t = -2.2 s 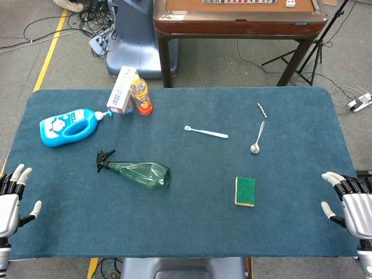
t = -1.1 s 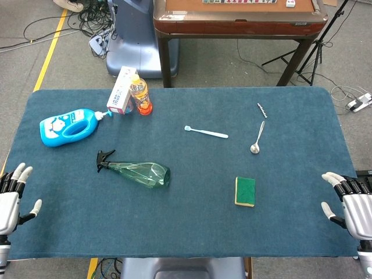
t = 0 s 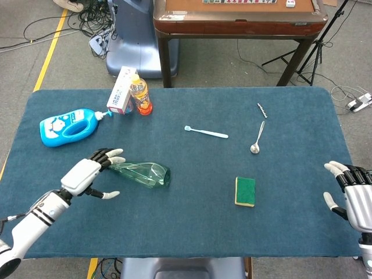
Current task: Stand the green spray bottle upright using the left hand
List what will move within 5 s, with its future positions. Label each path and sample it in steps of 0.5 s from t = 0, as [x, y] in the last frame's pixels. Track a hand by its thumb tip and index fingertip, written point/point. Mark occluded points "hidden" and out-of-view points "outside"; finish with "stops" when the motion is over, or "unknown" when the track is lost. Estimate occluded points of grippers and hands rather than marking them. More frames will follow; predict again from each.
green spray bottle: [138, 172] [138, 172] [138, 172] [136, 169] [119, 175] [98, 178] [85, 181] [86, 183] stops
left hand: [119, 192]/[124, 160] [148, 189]/[152, 163] [165, 185]/[165, 164] [164, 199]/[163, 178] [143, 208]/[140, 187] [114, 217]/[108, 198] [100, 220]/[89, 205] [114, 200]/[108, 186] [101, 169]/[90, 153] [94, 159]/[77, 150] [99, 158]/[80, 152]
right hand: [325, 193]/[325, 165] [327, 195]/[327, 167] [332, 196]/[331, 168] [332, 198]/[332, 170] [326, 197]/[326, 169] [322, 196]/[321, 169] [322, 196]/[320, 169] [323, 196]/[322, 169] [323, 197]/[321, 170] [325, 197]/[324, 170] [328, 198]/[327, 170]

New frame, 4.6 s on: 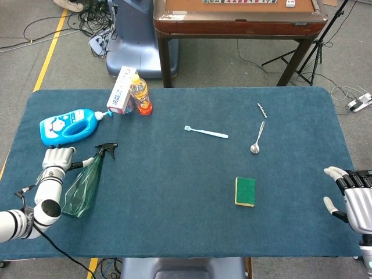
green spray bottle: [85, 184] [85, 184] [90, 185] [94, 185] [95, 185] [95, 185] [95, 185] [95, 185] [95, 176] [108, 166] [118, 157]
left hand: [93, 159]/[75, 151] [102, 158]/[82, 152] [123, 166]/[105, 159] [135, 179]/[122, 165] [131, 190]/[124, 167] [123, 191]/[116, 167] [116, 192]/[109, 169] [110, 193]/[109, 171] [107, 185]/[109, 159] [118, 175]/[119, 151] [127, 166]/[124, 143]

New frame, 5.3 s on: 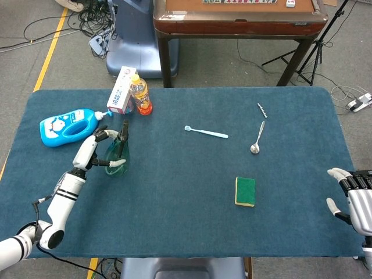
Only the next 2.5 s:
green spray bottle: [118, 153] [115, 152] [105, 152] [99, 153] stops
left hand: [126, 160]/[120, 138] [123, 160]/[119, 138] [114, 159]/[107, 134] [108, 159]/[100, 131] [97, 163]/[87, 131] [82, 173]/[68, 138]

